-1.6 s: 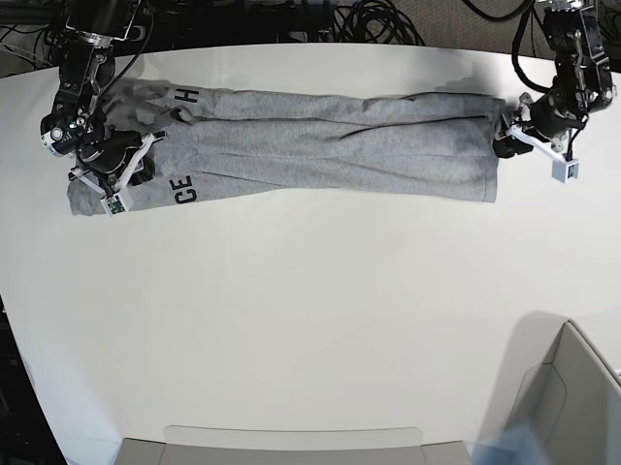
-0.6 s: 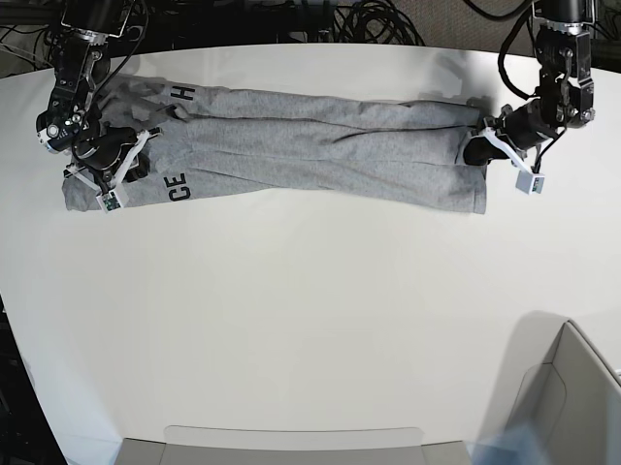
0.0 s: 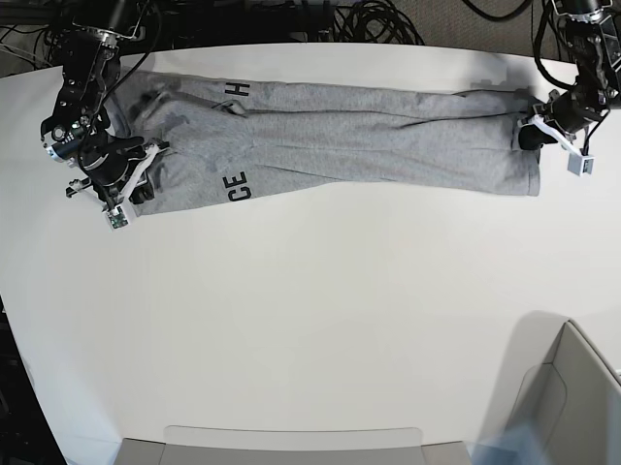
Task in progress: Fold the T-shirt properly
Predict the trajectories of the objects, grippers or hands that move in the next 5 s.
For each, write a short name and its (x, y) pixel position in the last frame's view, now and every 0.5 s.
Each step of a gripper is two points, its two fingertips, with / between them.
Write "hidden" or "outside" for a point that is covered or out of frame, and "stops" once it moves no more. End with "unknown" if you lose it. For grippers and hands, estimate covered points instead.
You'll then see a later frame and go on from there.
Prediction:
grey printed T-shirt: (307, 139) (287, 140) (268, 141) (263, 141) (261, 140) (260, 139) (259, 139) (260, 140) (264, 145) (268, 149) (217, 170)
robot's left gripper: (518, 134)/(516, 133) (482, 154)/(479, 153) (385, 134)/(383, 133) (330, 133)/(327, 132) (324, 132)/(312, 134) (320, 132)/(312, 133) (346, 127)/(338, 129) (345, 125)/(337, 128) (339, 121)/(330, 123) (339, 122)/(330, 124) (345, 131)/(336, 133)
robot's right gripper: (141, 197)/(134, 199) (148, 190)/(141, 192) (148, 191)/(141, 194) (148, 191)/(141, 194) (147, 190)/(141, 193) (147, 191)/(140, 193) (106, 173)/(86, 178) (114, 140)/(101, 138) (149, 146)/(136, 145) (162, 164)/(159, 164) (87, 195)/(84, 195)

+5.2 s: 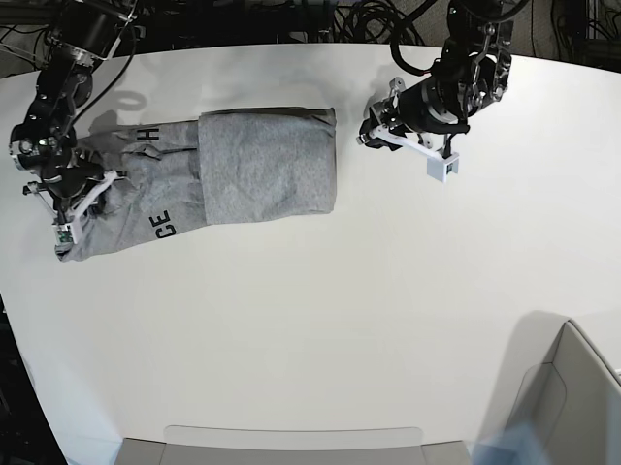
grey printed T-shirt: (202, 175) (230, 173) (253, 174) (275, 174) (289, 174) (289, 174) (289, 174) (289, 173) (290, 171) (293, 169) (301, 161)
robot's left gripper: (363, 132)/(355, 135) (405, 132)/(398, 137) (408, 129)/(401, 134) (410, 132)/(403, 136) (410, 132)/(403, 136) (407, 137)/(400, 141) (315, 201)/(306, 202) (273, 137)/(264, 135) (348, 119)/(340, 119) (277, 144)/(275, 144) (341, 117)/(339, 117)
robot's right gripper: (94, 211)/(91, 211) (186, 218)/(182, 220) (268, 210)/(264, 212) (315, 176)/(307, 183) (326, 187)/(305, 210) (286, 219)/(275, 228) (98, 218)/(98, 218) (89, 174)/(89, 174) (91, 177)/(90, 177) (61, 172)/(61, 172) (59, 171)/(59, 171)

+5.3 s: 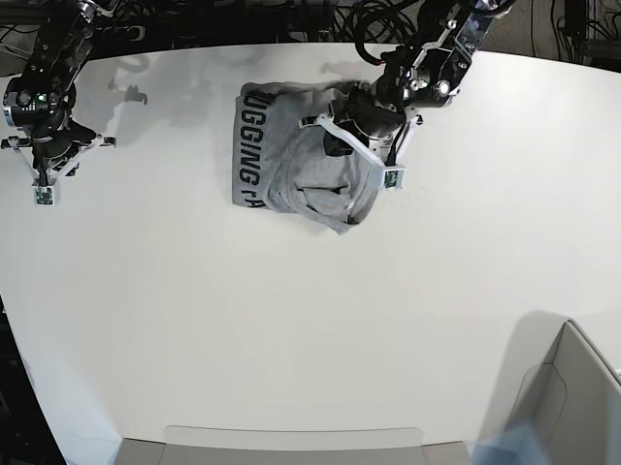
grey printed T-shirt: (310, 152) (310, 152) (310, 152) (310, 152) (313, 151) (323, 149) (326, 148) (327, 148) (328, 148) (327, 149) (331, 154)
robot's left gripper: (320, 137)/(314, 136) (298, 146)/(282, 142) (302, 159)/(285, 154) (292, 146)/(290, 146) (320, 175)/(319, 175) (340, 152)/(337, 152) (346, 195)/(329, 194) (312, 186)/(297, 182) (362, 226)/(346, 227) (357, 113)/(356, 113) (362, 111)/(362, 111)
robot's right gripper: (67, 171)/(67, 171) (73, 165)/(72, 165) (73, 165)/(73, 165) (73, 165)/(73, 165) (73, 165)/(73, 165) (81, 172)/(81, 172) (82, 171)/(82, 171) (91, 173)/(91, 173) (92, 176)/(92, 176) (220, 221)/(219, 221) (252, 166)/(252, 166)

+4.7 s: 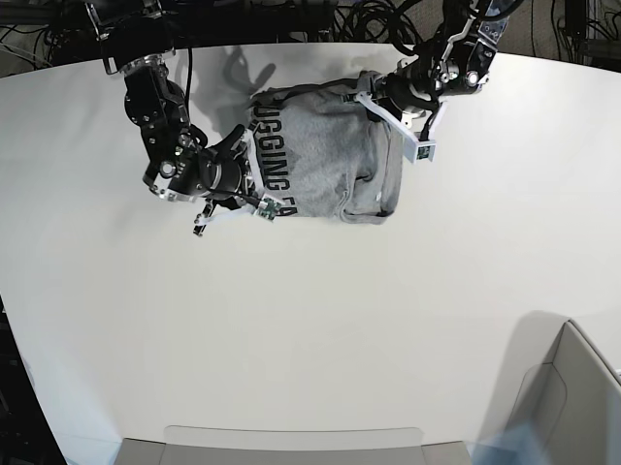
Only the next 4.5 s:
grey printed T-shirt: (327, 149) (334, 157) (338, 163) (336, 173) (351, 190) (393, 201) (435, 212) (460, 219) stops
robot's left gripper: (359, 103)/(359, 103) (374, 151)/(373, 151) (386, 234)/(385, 234) (334, 127)/(333, 127) (412, 160)/(412, 160) (476, 180)/(476, 179) (545, 228)/(544, 229) (534, 97)/(533, 97) outside outside
robot's right gripper: (253, 189)/(253, 189) (260, 143)/(260, 144) (270, 161)/(270, 161) (126, 191)/(125, 191) (129, 176)/(129, 176) (131, 172)/(131, 172) (131, 210)/(131, 210) (165, 81)/(164, 81) outside outside

